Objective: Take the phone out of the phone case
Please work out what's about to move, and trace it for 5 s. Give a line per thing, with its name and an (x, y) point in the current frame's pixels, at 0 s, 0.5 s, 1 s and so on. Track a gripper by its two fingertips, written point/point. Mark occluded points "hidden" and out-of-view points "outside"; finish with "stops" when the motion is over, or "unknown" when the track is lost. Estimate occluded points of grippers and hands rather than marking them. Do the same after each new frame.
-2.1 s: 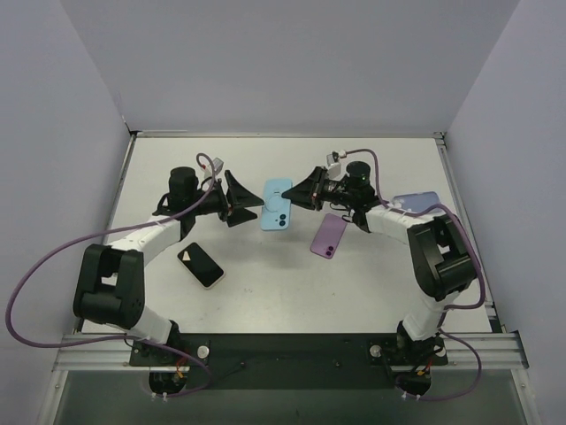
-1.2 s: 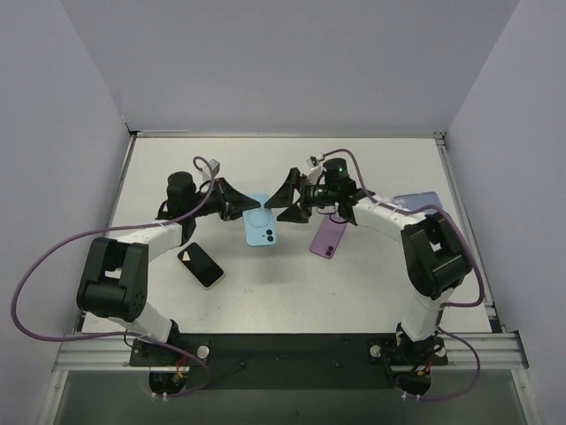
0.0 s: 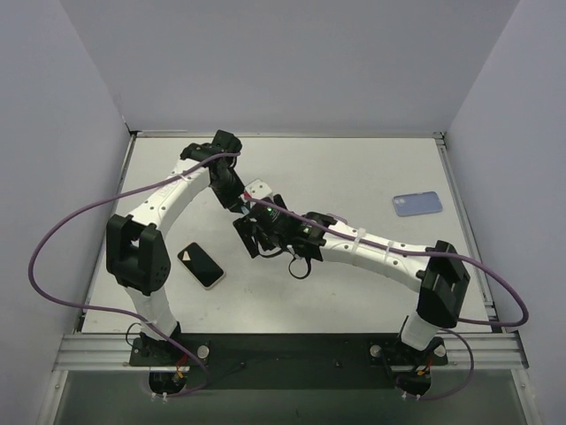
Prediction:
black-screen phone: (244, 210) hidden hidden (302, 198) (283, 192) (271, 195) (270, 195) (271, 200) (268, 188) (265, 172) (261, 159)
light blue phone case: (244, 210) hidden hidden (303, 198) (283, 192) (271, 195) (270, 195) (271, 201) (268, 188) (265, 172) (261, 159)
robot's left gripper: (246, 213)/(249, 210) (243, 215)/(247, 213) (240, 223)/(265, 207) (246, 209)/(261, 191) (264, 204)/(270, 188) (268, 198)/(271, 186) (269, 188)/(269, 185) (271, 193)/(271, 190) (270, 188)/(270, 185) (269, 177)/(268, 174) (260, 151)/(259, 148)
robot's right gripper: (251, 240)/(272, 225) (256, 230)/(257, 229) (277, 230)/(278, 230) (307, 208)/(307, 208) (289, 196)/(289, 196) (278, 202)/(279, 202) (277, 203)/(278, 206) (289, 204)/(290, 208) (291, 208)/(291, 210) (290, 195)/(290, 196) (287, 163)/(286, 164)

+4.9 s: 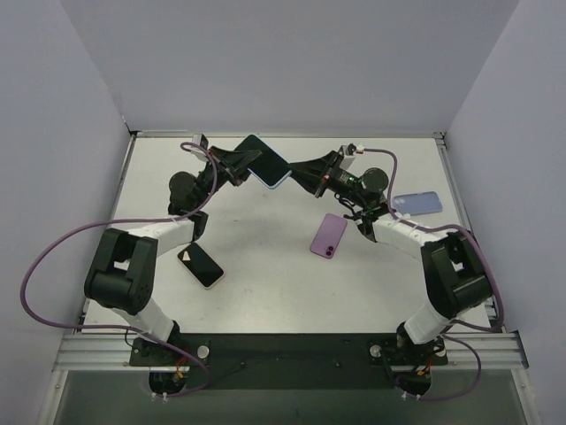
black-screen phone: (263, 161) (258, 148) (252, 134) (246, 119) (242, 111) (245, 117) (241, 118) (240, 115) (242, 119) (250, 135) (263, 161)
light blue phone case: (263, 161) (258, 148) (252, 134) (246, 119) (242, 111) (245, 117) (241, 118) (240, 115) (242, 119) (251, 135) (264, 161)
robot's left gripper: (263, 153)/(261, 151) (257, 140)/(256, 137) (251, 127)/(249, 124) (243, 106)/(241, 104) (240, 101)/(238, 99) (242, 106)/(240, 104) (240, 107)/(238, 104) (237, 105)/(235, 102) (241, 109)/(239, 106) (254, 120)/(250, 119) (261, 144)/(258, 144)
robot's right gripper: (288, 167)/(288, 168) (286, 152)/(285, 154) (281, 138)/(280, 140) (277, 118)/(275, 120) (275, 114)/(273, 115) (278, 122)/(276, 123) (274, 121)/(273, 122) (272, 117)/(270, 118) (275, 126)/(273, 127) (274, 198)/(274, 198) (301, 186)/(310, 193)

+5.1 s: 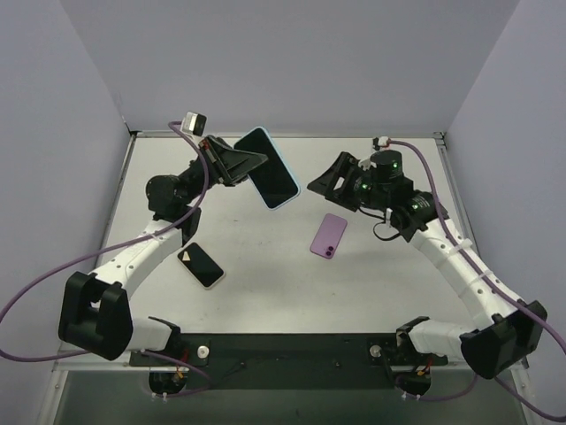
black-screen phone: (267, 168) (278, 181) (277, 177) (275, 173) (274, 169) (272, 164) (261, 138) (251, 110) (241, 99) (234, 92) (229, 86)
light blue phone case: (267, 168) (278, 181) (277, 177) (275, 173) (274, 169) (272, 164) (261, 138) (251, 110) (241, 99) (234, 92) (229, 86)
robot's left gripper: (268, 155)/(266, 155) (279, 171)/(278, 169) (278, 167)/(276, 164) (277, 164)/(276, 161) (276, 162)/(275, 159) (274, 153)/(272, 151) (263, 134)/(262, 131) (248, 98)/(246, 96) (240, 90)/(237, 87) (230, 80)/(227, 78) (221, 70)/(218, 68)
robot's right gripper: (311, 185)/(324, 193) (310, 177)/(325, 186) (300, 182)/(303, 187) (298, 183)/(299, 185) (295, 182)/(295, 185) (293, 173)/(293, 173) (286, 147)/(285, 149) (278, 107)/(275, 110) (271, 94)/(267, 97) (265, 82)/(260, 85) (260, 71)/(254, 73)

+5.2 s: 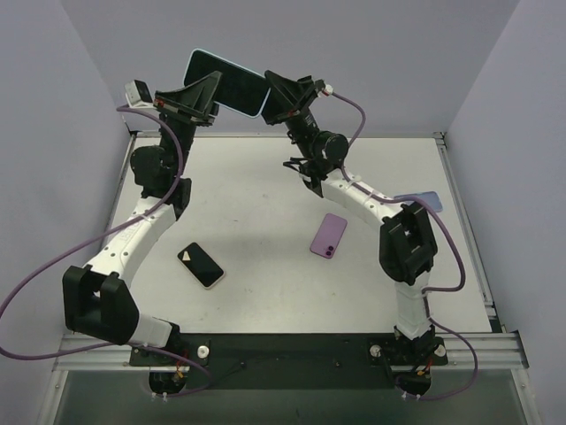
black-screen phone: (226, 83) (255, 149) (275, 201) (278, 214) (278, 213) (279, 211) (276, 205) (272, 192) (266, 178) (261, 182) (264, 186)
light blue phone case: (226, 83) (255, 149) (275, 201) (278, 214) (278, 213) (279, 211) (276, 205) (272, 192) (266, 178) (261, 182) (264, 186)
robot's left gripper: (222, 72)/(218, 71) (253, 135)/(250, 133) (280, 199)/(280, 197) (283, 205)/(283, 203) (284, 204)/(284, 202) (284, 202)/(284, 200) (284, 201)/(283, 199) (277, 185)/(277, 184) (273, 166)/(272, 167) (268, 173)/(267, 176) (270, 178)/(269, 181)
robot's right gripper: (262, 73)/(256, 76) (319, 149)/(312, 161) (323, 143)/(323, 162) (293, 166)/(293, 182) (285, 172)/(285, 179) (280, 175)/(279, 179) (279, 176)/(278, 178) (268, 158)/(267, 160) (263, 133)/(261, 135) (257, 139)/(255, 141) (261, 146)/(259, 148)

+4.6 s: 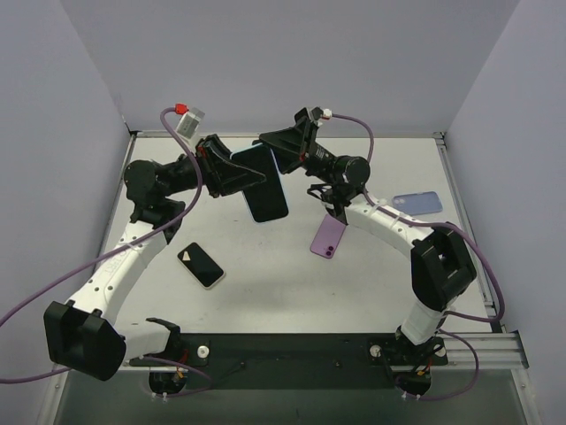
black-screen phone: (260, 182) (264, 187) (267, 191) (265, 193) (262, 196) (260, 199) (267, 233) (286, 248) (293, 263) (290, 272) (289, 273)
light blue phone case: (260, 182) (264, 187) (268, 191) (265, 193) (263, 196) (261, 199) (268, 233) (288, 249) (295, 265) (293, 272) (291, 274)
robot's left gripper: (268, 173)/(267, 176) (272, 181)/(271, 183) (275, 178)/(274, 178) (273, 182)/(272, 181) (269, 186)/(268, 185) (269, 189)/(268, 189) (276, 179)/(273, 174) (264, 185)/(269, 173) (242, 203)/(256, 189) (259, 255)/(274, 242) (265, 269)/(278, 257)
robot's right gripper: (257, 139)/(254, 141) (264, 150)/(262, 152) (270, 152)/(270, 153) (274, 165)/(276, 168) (270, 175)/(272, 178) (270, 183)/(270, 183) (275, 200)/(275, 200) (305, 237)/(305, 237) (298, 249)/(299, 249) (293, 251)/(294, 251) (287, 255)/(290, 254)

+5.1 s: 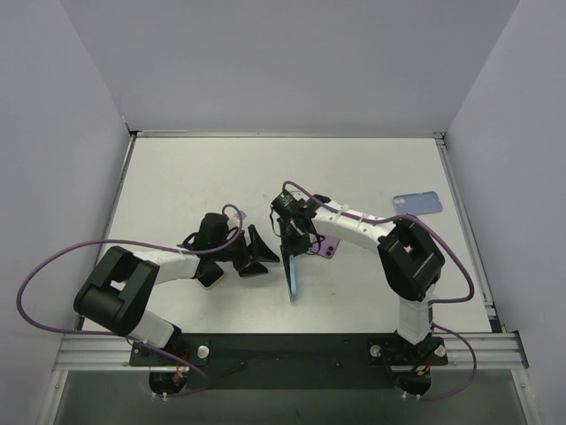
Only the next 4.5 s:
black-screen phone: (288, 274) (288, 275) (284, 275) (280, 275) (279, 233) (279, 209) (278, 211) stops
light blue phone case: (291, 274) (293, 275) (293, 274) (294, 273) (319, 240) (376, 235) (384, 244) stops
robot's left gripper: (267, 270)/(280, 259) (267, 273)/(281, 260) (268, 274)/(282, 261) (275, 271)/(276, 270) (275, 231)/(276, 229) (275, 203)/(276, 202) (269, 209)/(283, 197) (248, 213)/(269, 204) (202, 268)/(230, 256) (195, 279)/(221, 263)
robot's right gripper: (287, 256)/(290, 256) (288, 262)/(292, 262) (287, 262)/(288, 262) (287, 262)/(288, 262) (317, 228)/(318, 228) (384, 220)/(387, 223) (400, 210)/(421, 233) (334, 214)/(362, 224) (313, 221)/(341, 228) (311, 224)/(339, 231)

